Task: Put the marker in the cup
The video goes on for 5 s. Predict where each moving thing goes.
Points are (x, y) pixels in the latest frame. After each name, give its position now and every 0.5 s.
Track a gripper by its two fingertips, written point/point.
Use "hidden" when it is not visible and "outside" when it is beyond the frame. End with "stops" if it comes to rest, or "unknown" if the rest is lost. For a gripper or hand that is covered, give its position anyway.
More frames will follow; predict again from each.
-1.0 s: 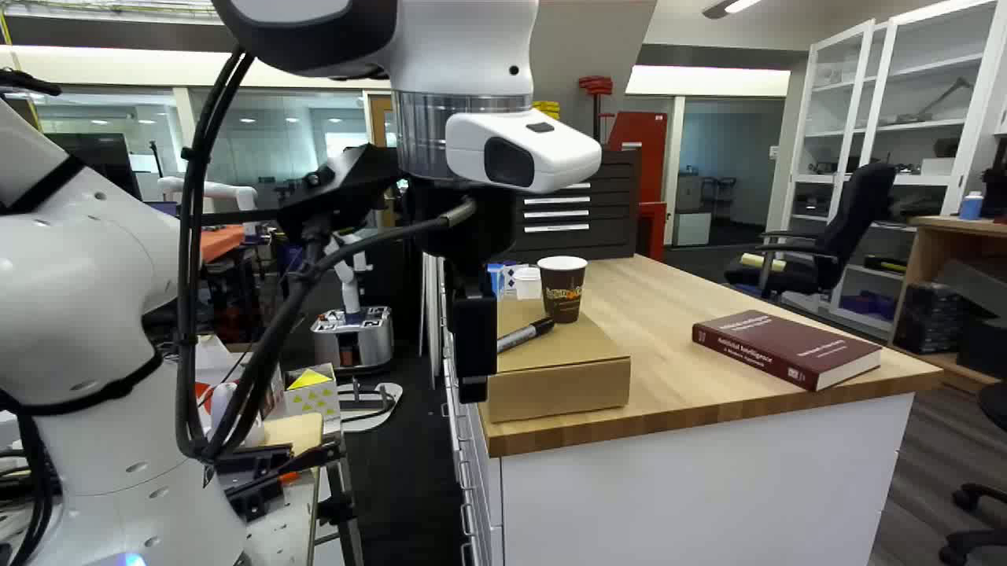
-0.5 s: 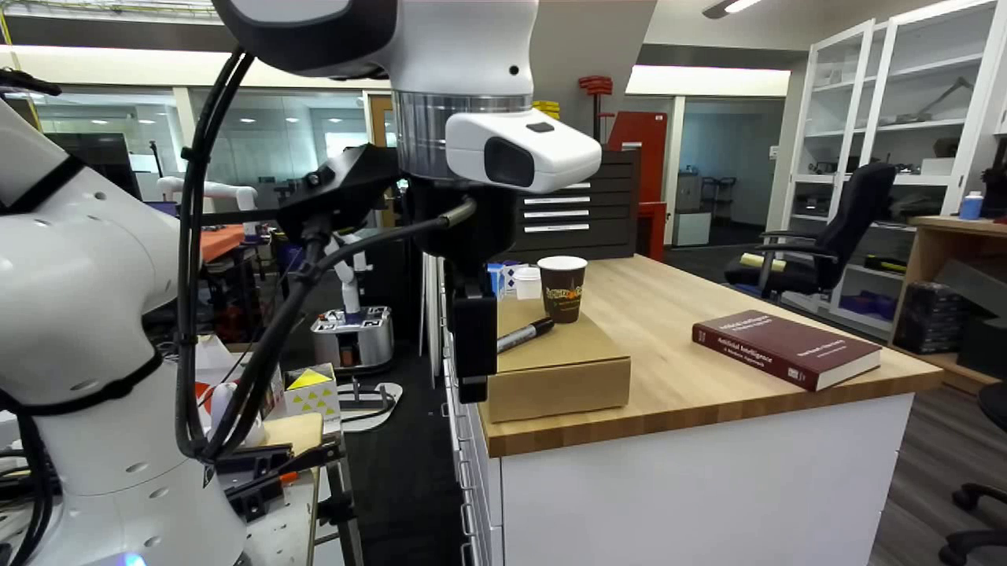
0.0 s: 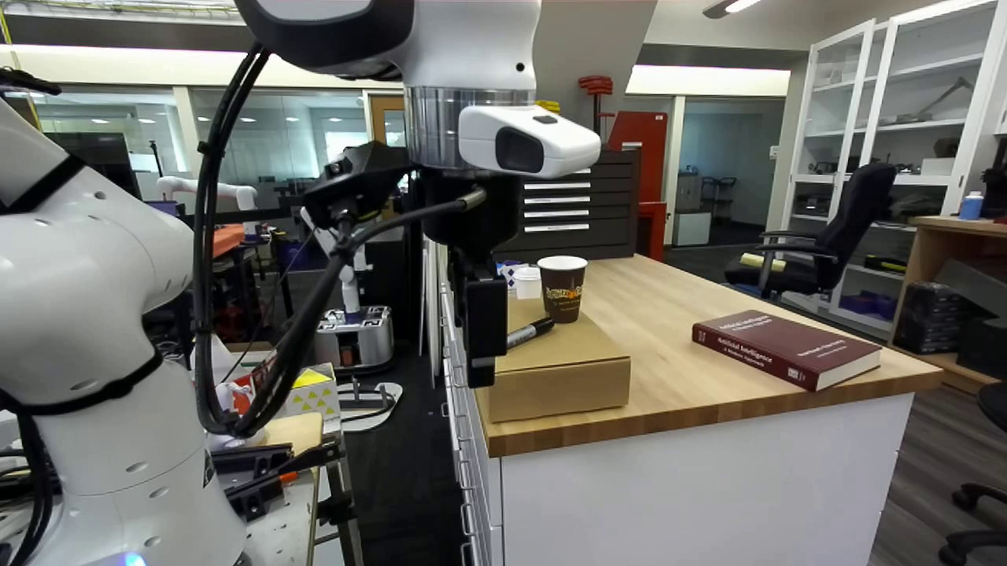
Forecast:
gray marker with black cap: (521, 335) (521, 335) (521, 335) (521, 335) (521, 335) (521, 335) (521, 335) (521, 335) (529, 332) (533, 310) (553, 251)
gripper: (481, 383)/(466, 329) (505, 338)/(472, 308) (513, 307)/(471, 294) (520, 301)/(483, 290) (525, 300)/(491, 290) (527, 320)/(494, 308) (527, 338)/(494, 324) (518, 355)/(491, 342) (516, 350)/(506, 345) (525, 324)/(515, 321) (547, 261)/(536, 262)

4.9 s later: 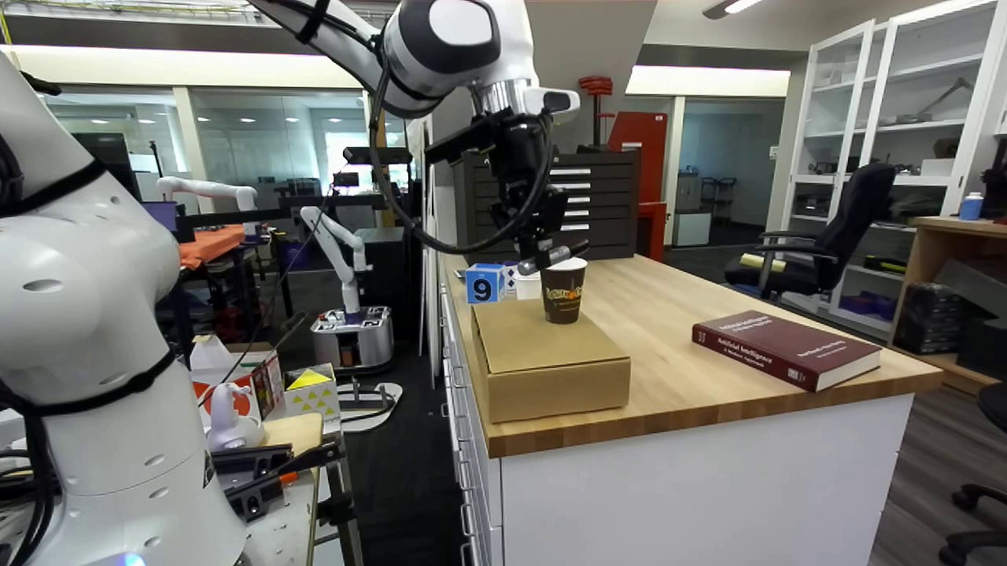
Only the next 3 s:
gray marker with black cap: (552, 256) (561, 217) (556, 225) (559, 239) (559, 243) (561, 259) (565, 278)
gripper: (543, 270)/(532, 271) (559, 220)/(546, 224) (563, 228)/(551, 234) (564, 229)/(552, 236) (565, 223)/(554, 231) (574, 236)/(564, 243) (579, 227)/(555, 245)

